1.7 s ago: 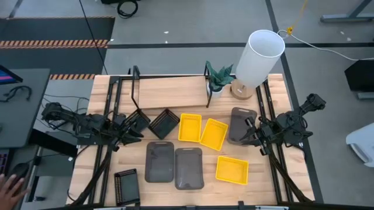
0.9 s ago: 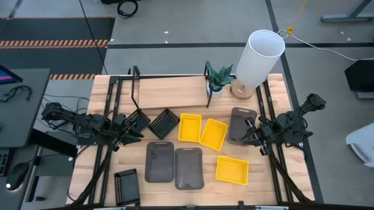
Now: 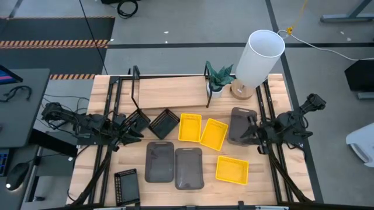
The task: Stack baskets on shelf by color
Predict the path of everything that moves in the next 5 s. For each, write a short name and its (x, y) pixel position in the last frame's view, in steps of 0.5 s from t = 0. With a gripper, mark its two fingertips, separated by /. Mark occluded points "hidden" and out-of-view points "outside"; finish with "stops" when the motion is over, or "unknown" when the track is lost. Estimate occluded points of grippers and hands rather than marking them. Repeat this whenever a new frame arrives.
robot's right gripper: (241, 141)/(240, 137) (259, 120)/(260, 115) (240, 116)/(240, 112) (228, 137)/(228, 134) (234, 156)/(232, 153) (248, 171)/(242, 165) (251, 174)/(245, 170) (251, 174)/(244, 171) (245, 174)/(241, 172) (245, 173)/(245, 173) (240, 175)/(240, 175)

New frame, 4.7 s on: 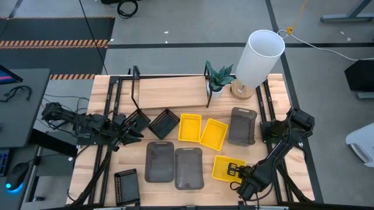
yellow plastic basket: (228, 169) (225, 169) (214, 156) (214, 137) stops
robot's right gripper: (243, 173)/(242, 173) (238, 179)/(238, 179) (219, 171)/(219, 171) (209, 149)/(209, 149) (209, 144)/(209, 144) (210, 146)/(211, 146) (210, 147)/(211, 145) (207, 149)/(209, 145) (205, 147)/(207, 143) (198, 134)/(200, 131) (191, 120)/(192, 116)

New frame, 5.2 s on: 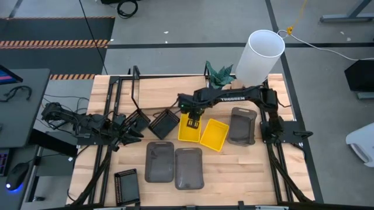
yellow plastic basket: (190, 127) (190, 127) (189, 128) (191, 126) (195, 124) (207, 125) (210, 130) (212, 134) stops
robot's right gripper: (192, 117)/(193, 114) (190, 118)/(191, 114) (190, 117)/(190, 117) (191, 114)/(192, 114) (197, 110)/(197, 110) (210, 112)/(210, 112) (219, 120)/(219, 119) (219, 123)/(219, 123) (217, 126)/(218, 123) (210, 138)/(212, 134) (207, 152)/(208, 147)

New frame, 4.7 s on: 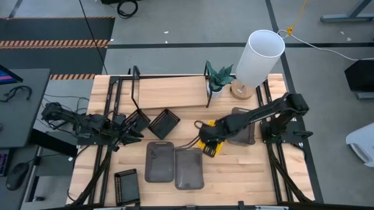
yellow plastic basket: (213, 137) (213, 137) (213, 137) (213, 135) (209, 131) (201, 124) (194, 115) (193, 97) (195, 92) stops
yellow plastic basket: (213, 137) (213, 137) (213, 136) (213, 135) (209, 130) (201, 124) (194, 114) (193, 96) (195, 91) stops
yellow plastic basket: (213, 138) (213, 138) (213, 137) (213, 136) (209, 131) (201, 125) (194, 116) (193, 97) (195, 92) stops
robot's right gripper: (207, 145)/(209, 141) (207, 153)/(209, 147) (208, 154)/(210, 146) (211, 149)/(212, 146) (213, 149)/(213, 148) (203, 145)/(203, 145) (197, 128)/(197, 127) (196, 109)/(196, 108) (198, 103)/(198, 102) (198, 105)/(198, 100) (193, 101)/(194, 94)

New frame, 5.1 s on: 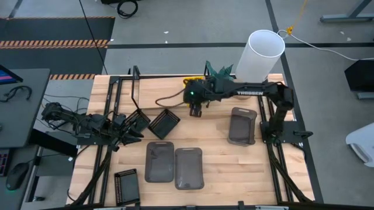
gray translucent basket: (189, 169) (189, 169) (189, 169) (189, 169) (189, 169) (189, 168) (193, 162) (203, 153) (217, 140) (233, 129) (245, 119)
robot's right gripper: (189, 104)/(190, 97) (185, 145)/(185, 137) (184, 178)/(185, 170) (181, 187)/(182, 179) (185, 192)/(185, 183) (188, 190)/(188, 182) (191, 184)/(191, 182) (200, 176)/(200, 176) (214, 162)/(214, 162) (232, 148)/(232, 148) (241, 139)/(241, 139)

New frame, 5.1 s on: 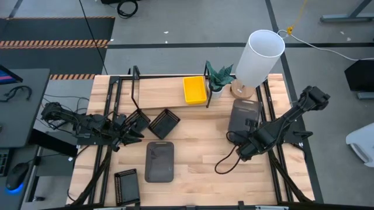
gray translucent basket: (244, 119) (239, 127) (235, 132) stops
gray translucent basket: (242, 127) (239, 129) (235, 133) stops
gray translucent basket: (160, 162) (160, 162) (160, 162) (160, 162) (160, 162) (160, 162) (160, 162) (158, 159) (165, 157) (182, 148) (205, 139)
robot's right gripper: (241, 139)/(241, 139) (234, 148)/(234, 148) (228, 153)/(229, 149) (221, 153)/(222, 149) (191, 167)/(191, 162) (164, 181)/(163, 174) (158, 184)/(157, 175) (160, 179)/(160, 179) (165, 178)/(165, 177) (179, 170)/(179, 170) (204, 158)/(205, 158)

